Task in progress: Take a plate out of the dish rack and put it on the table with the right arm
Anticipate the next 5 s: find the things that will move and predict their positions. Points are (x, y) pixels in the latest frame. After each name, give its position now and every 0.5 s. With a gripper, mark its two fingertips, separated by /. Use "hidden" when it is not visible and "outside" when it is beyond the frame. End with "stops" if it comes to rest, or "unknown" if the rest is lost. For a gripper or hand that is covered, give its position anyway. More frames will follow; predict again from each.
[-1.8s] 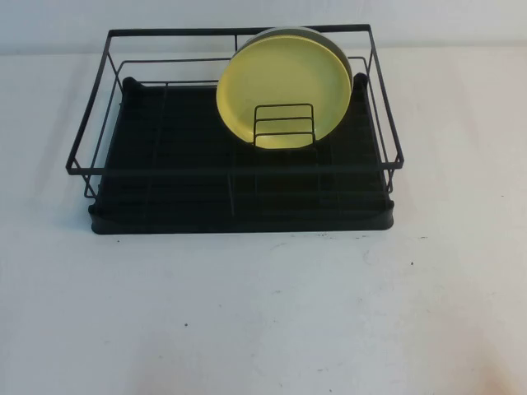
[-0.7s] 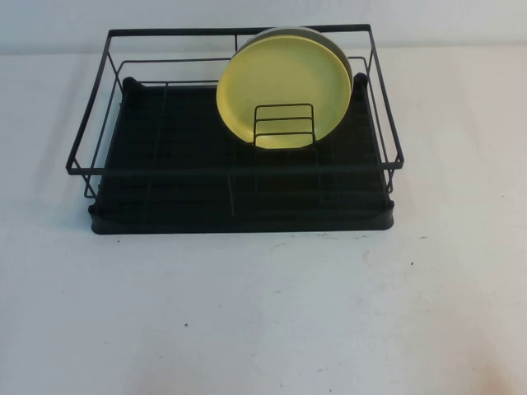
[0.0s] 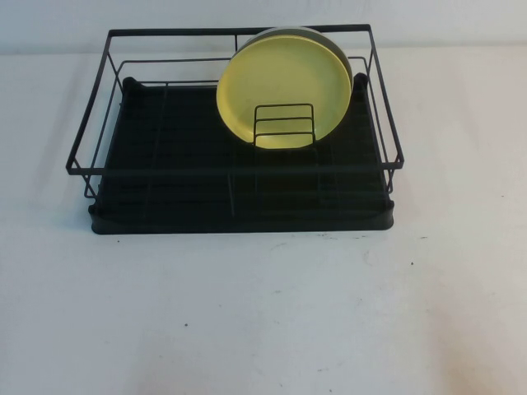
yellow plate: (284, 92) (284, 92) (284, 92) (284, 92) (284, 92) (284, 92) (283, 91) (281, 91) (292, 53) (308, 52) (330, 185)
robot's right gripper: outside outside (517, 163)/(517, 163) (387, 80)/(388, 79) (321, 64)/(335, 47) (306, 62)/(318, 44) (310, 66)/(322, 48) (316, 52)/(319, 49) (320, 7)/(322, 5) outside (398, 197)/(401, 197)

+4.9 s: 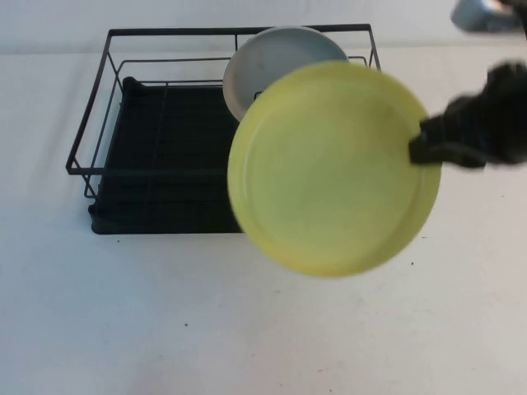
yellow plate: (334, 169) (314, 252) (309, 276) (307, 285) stops
robot's right gripper: (415, 153)/(418, 153) (383, 266)/(385, 268) (372, 283)/(374, 284) (365, 287)/(381, 293) (363, 260)/(387, 265) (448, 232)/(448, 232) outside outside outside outside outside

